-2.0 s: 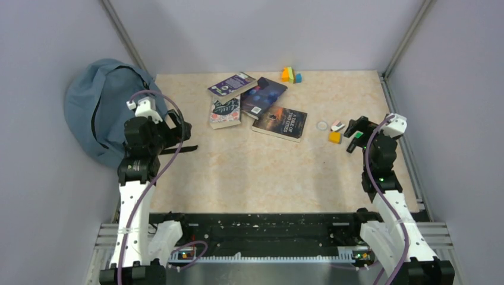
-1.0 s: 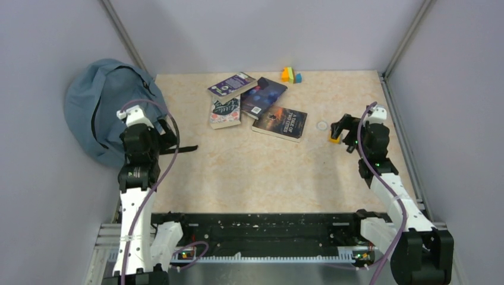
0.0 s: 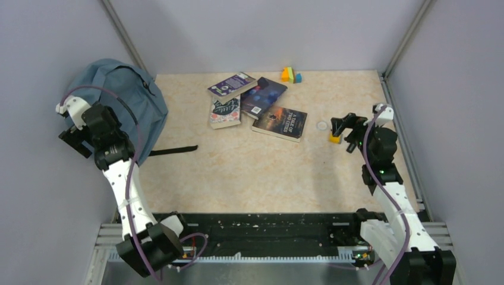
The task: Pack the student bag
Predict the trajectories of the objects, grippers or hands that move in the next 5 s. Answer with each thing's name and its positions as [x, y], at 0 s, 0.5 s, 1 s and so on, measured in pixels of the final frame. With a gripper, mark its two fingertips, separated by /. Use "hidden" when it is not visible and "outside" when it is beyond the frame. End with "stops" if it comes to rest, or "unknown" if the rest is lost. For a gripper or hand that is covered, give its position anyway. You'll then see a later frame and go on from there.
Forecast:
blue-grey backpack: [117, 113] [117, 113] [120, 112] [158, 120] [195, 128] [217, 131] [226, 129] [224, 129] [215, 134] [214, 151] [220, 168]
robot's left gripper: [79, 144]/[100, 123] [85, 140]/[104, 122] [96, 132]/[96, 132] [129, 115]/[129, 115] [172, 103]/[172, 104] [185, 108]/[185, 108] [189, 112]/[189, 112] [188, 112]/[188, 112] [178, 90]/[179, 90] [201, 104]/[202, 105] [192, 105]/[217, 107]
robot's right gripper: [334, 118]/[355, 121] [337, 118]/[359, 121] [338, 118]/[359, 121] [337, 118]/[358, 120] [313, 126]/[330, 118] [269, 145]/[282, 127] [254, 146]/[267, 124] [251, 140]/[256, 133] [251, 132]/[251, 132] [255, 143]/[255, 143] [267, 148]/[287, 145]

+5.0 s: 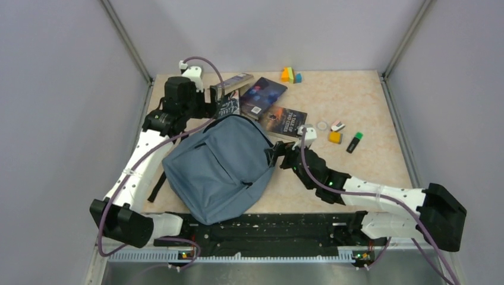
robot's left gripper: [193, 105]/[217, 107] [184, 136]/[208, 133] [190, 166]/[211, 159] [190, 174]/[211, 165] [195, 177]/[210, 171] [200, 173]/[200, 173] [196, 171]/[196, 171] [192, 169]/[192, 169] [185, 156]/[206, 150] [242, 160]/[259, 171] [254, 169]/[267, 179]
robot's right gripper: [266, 148]/[285, 145] [261, 167]/[276, 153] [240, 180]/[247, 166] [241, 185]/[246, 174] [244, 181]/[244, 179] [245, 178]/[245, 178] [257, 165]/[257, 165] [267, 150]/[267, 150] [258, 156]/[258, 156] [263, 157]/[263, 157] [265, 156]/[265, 156]

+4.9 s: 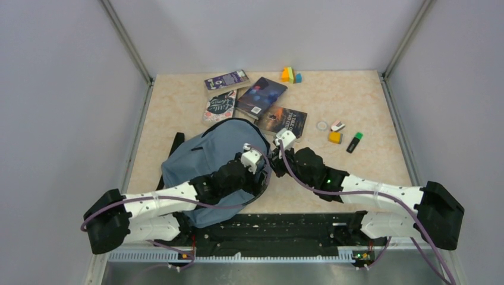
blue-grey backpack: [216, 172] [218, 171] [218, 172] [218, 175] [219, 176] [219, 176] [221, 177] [224, 177] [228, 180] [232, 185] [234, 188]
robot's left gripper: [252, 170]/[267, 182] [263, 171]/[264, 171] [262, 174]/[262, 174] [258, 182]/[258, 182] [254, 190]/[257, 193] [252, 171]/[268, 176] [257, 168]/[269, 170] [270, 167]/[270, 167] [277, 176]/[277, 176] [278, 192]/[279, 192] [277, 200]/[278, 200]
robot's right gripper: [265, 156]/[265, 156] [270, 154]/[270, 154] [276, 151]/[276, 151] [275, 144]/[275, 144] [265, 141]/[265, 141] [259, 151]/[259, 151] [265, 150]/[265, 150] [271, 150]/[271, 150] [280, 145]/[280, 145] [278, 138]/[278, 138] [264, 141]/[264, 141]

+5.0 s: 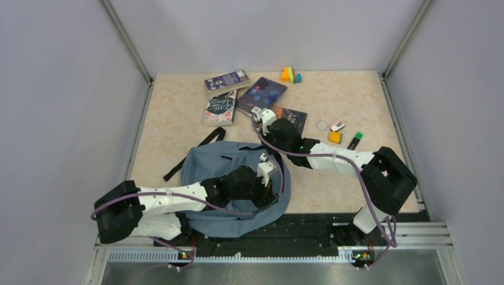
robot's left gripper: [277, 200]/[278, 200] [278, 203]/[278, 203] [278, 202]/[278, 202] [266, 182]/[279, 190] [235, 153]/[250, 152] [242, 141]/[256, 138] [250, 139]/[261, 133] [249, 142]/[257, 134] [248, 143]/[255, 135] [250, 143]/[255, 139] [254, 138]/[254, 138]
robot's right gripper: [262, 141]/[262, 141] [249, 143]/[249, 143] [242, 146]/[242, 146] [242, 137]/[254, 126] [264, 135]/[280, 124] [269, 155]/[282, 146] [270, 160]/[280, 153] [268, 160]/[277, 153] [268, 162]/[277, 155] [269, 161]/[276, 156] [273, 158]/[273, 158]

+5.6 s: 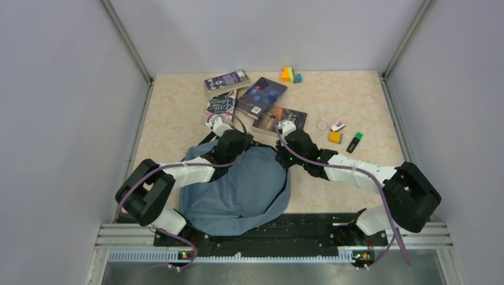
robot's left gripper: [251, 135]/[251, 135] [247, 135]/[247, 135] [254, 134]/[254, 134] [255, 134]/[255, 134] [247, 135]/[247, 135] [235, 133]/[236, 133] [226, 138]/[226, 138] [217, 129]/[222, 127] [218, 136]/[234, 133] [253, 162]/[270, 164] [265, 175]/[281, 179]
robot's right gripper: [277, 157]/[277, 157] [276, 157]/[277, 156] [265, 150]/[275, 142] [263, 149]/[266, 145] [269, 145]/[269, 145] [271, 145]/[271, 145] [269, 146]/[270, 146] [273, 151]/[285, 143] [276, 167]/[288, 161] [290, 175]/[290, 175] [292, 178]/[292, 178]

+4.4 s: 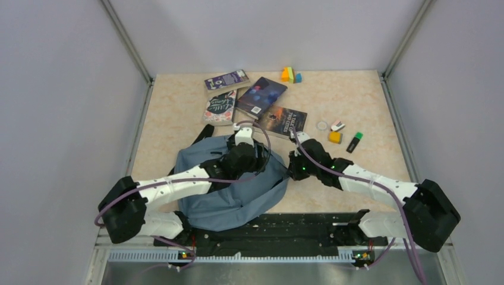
robot's left gripper: [248, 157]/[264, 158] [263, 174]/[279, 178] [265, 174]/[284, 179] [267, 174]/[269, 174] [251, 159]/[251, 159] [217, 159]/[217, 159] [214, 174]/[214, 174] [214, 171]/[214, 171] [212, 168]/[212, 168] stops
robot's right gripper: [288, 172]/[288, 172] [292, 178]/[292, 178] [293, 177]/[293, 177] [296, 173]/[296, 173] [297, 174]/[297, 174] [296, 173]/[296, 173] [287, 168]/[297, 166] [279, 137]/[298, 135] [277, 105]/[290, 109] [275, 95]/[285, 101] [273, 91]/[281, 97]

